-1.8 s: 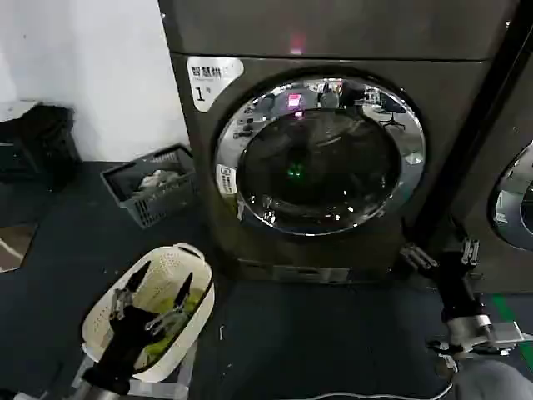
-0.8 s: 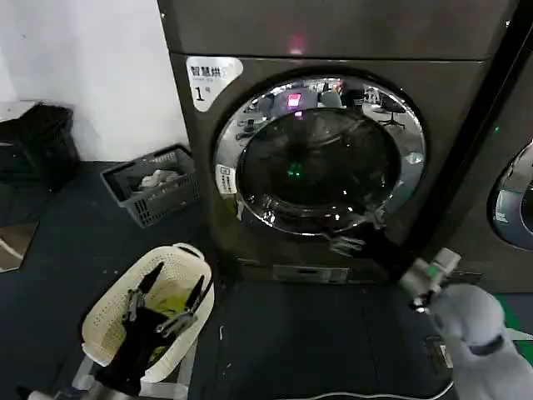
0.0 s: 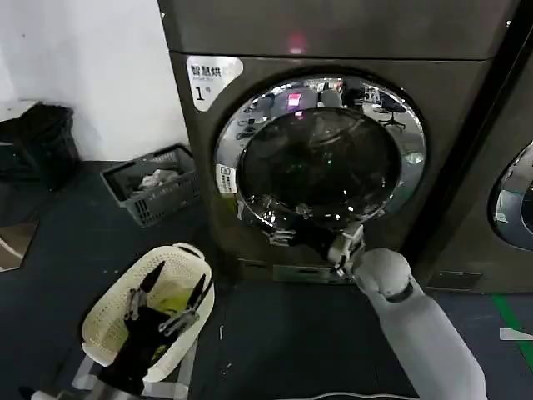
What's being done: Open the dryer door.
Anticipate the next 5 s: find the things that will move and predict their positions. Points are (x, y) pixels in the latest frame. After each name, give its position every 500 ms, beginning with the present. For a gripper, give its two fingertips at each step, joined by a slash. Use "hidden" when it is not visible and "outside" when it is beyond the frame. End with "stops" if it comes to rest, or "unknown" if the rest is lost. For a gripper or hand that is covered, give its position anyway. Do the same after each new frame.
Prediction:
round chrome-rimmed dryer door: (320, 157) (320, 157) (320, 157) (319, 157) (319, 161) (318, 171) (319, 183) (325, 197) (335, 208) (336, 211) (339, 213)
left gripper: (165, 260)/(205, 273) (163, 261)/(203, 274) (161, 263)/(202, 275) (155, 260)/(195, 272) (150, 254)/(188, 265) (150, 240)/(182, 252) (152, 234)/(180, 244) (161, 222)/(185, 235) (182, 212)/(207, 227) (233, 209)/(257, 230) (258, 219)/(275, 251)
right gripper: (250, 223)/(281, 191) (237, 213)/(265, 185) (223, 204)/(249, 179) (215, 206)/(239, 180) (214, 221)/(236, 189) (223, 246)/(240, 203) (239, 277)/(247, 230) (253, 315)/(256, 262) (281, 331)/(279, 281) (341, 313)/(351, 267) (439, 262)/(457, 237)

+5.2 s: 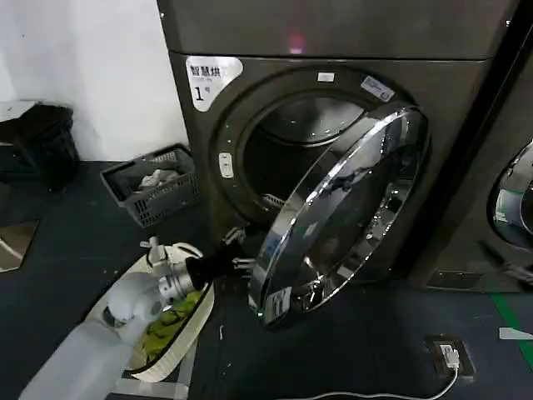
round chrome-rimmed dryer door: (340, 214) (360, 231) (419, 255) (447, 257) (474, 258) (502, 260) (506, 249) (511, 239) stops
left gripper: (267, 223)/(282, 260) (294, 237)/(310, 272) (335, 252)/(352, 288) (372, 251)/(389, 290) (409, 250)/(426, 292) (446, 249)/(463, 293) (444, 223)/(469, 270) (443, 198)/(475, 247) (430, 185)/(466, 226) (381, 196)/(408, 229) (302, 213)/(321, 245)

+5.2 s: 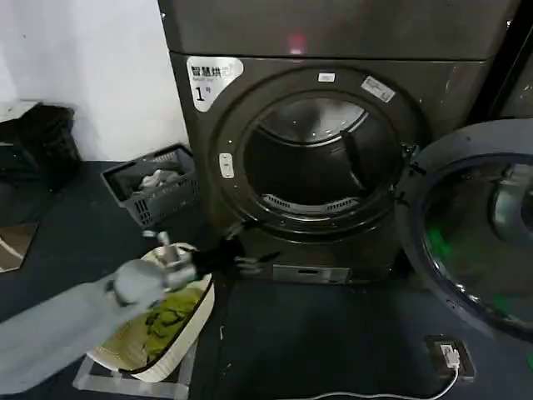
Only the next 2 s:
left gripper: (265, 221)/(281, 253) (188, 257)/(198, 288) (141, 281)/(142, 316) (122, 285)/(122, 320) (121, 287)/(120, 321)

